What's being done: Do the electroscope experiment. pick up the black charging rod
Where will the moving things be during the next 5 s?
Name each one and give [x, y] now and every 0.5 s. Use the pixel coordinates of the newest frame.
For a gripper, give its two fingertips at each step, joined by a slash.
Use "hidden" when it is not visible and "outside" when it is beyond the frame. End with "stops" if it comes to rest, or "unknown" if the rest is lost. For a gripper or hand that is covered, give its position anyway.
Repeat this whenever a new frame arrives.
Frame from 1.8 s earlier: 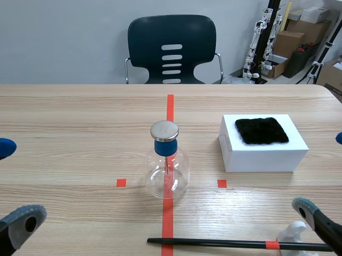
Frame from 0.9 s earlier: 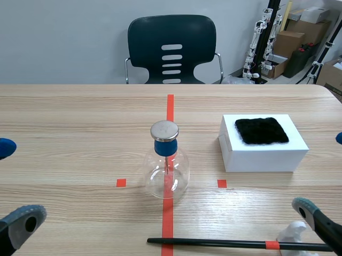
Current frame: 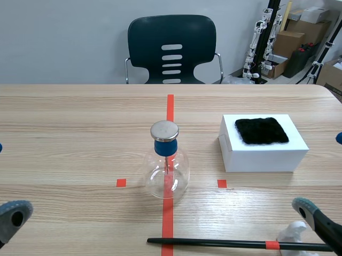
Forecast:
robot's left gripper: [2, 150]/[27, 199] [14, 171]/[38, 220] [21, 181]/[45, 226] [39, 197]/[67, 245] [48, 210]/[77, 255] [53, 211]/[81, 255] [58, 208]/[91, 255] [46, 210]/[83, 254] [51, 206]/[87, 248] [54, 208]/[90, 246] [51, 202]/[87, 240]
robot's right gripper: [304, 205]/outside [304, 205]/outside [304, 205]/outside [304, 205]/outside [304, 205]/outside [309, 234]/outside [282, 255]/[290, 188] outside/[275, 202] outside/[274, 217] outside/[264, 222] outside/[262, 223]

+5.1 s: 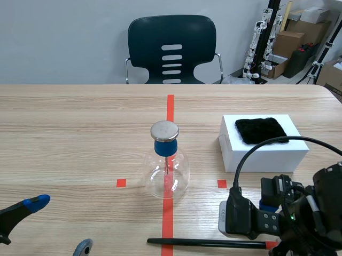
black charging rod with red tape: [240, 244] [240, 244] [240, 244] [240, 240] [242, 240] [242, 240] [244, 238] [250, 233] [256, 228] [267, 214] [278, 199]
robot's left gripper: [51, 201]/[87, 238] [59, 201]/[94, 241] [63, 202]/[97, 245] [67, 205]/[99, 250] stops
robot's right gripper: outside/[262, 224] outside/[263, 237] outside/[264, 247] outside/[264, 252] outside/[267, 250] [265, 248]/[264, 241] outside/[258, 254] outside/[262, 253] [282, 245]/[281, 236] [299, 230]/[297, 221] [330, 187]/[331, 178]

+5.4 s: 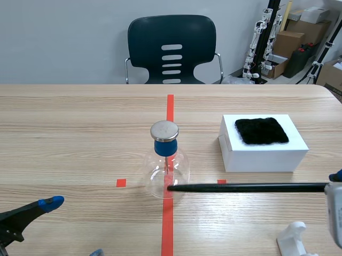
black charging rod with red tape: [287, 188] [281, 191] [278, 192] [277, 192] [277, 191] [277, 191] [273, 193] stops
robot's right gripper: [333, 199]/[332, 189] [321, 193]/[321, 184] [316, 198]/[317, 188] [316, 198]/[317, 188] [316, 198]/[317, 188] [316, 198]/[317, 188] [312, 199]/[313, 189] stops

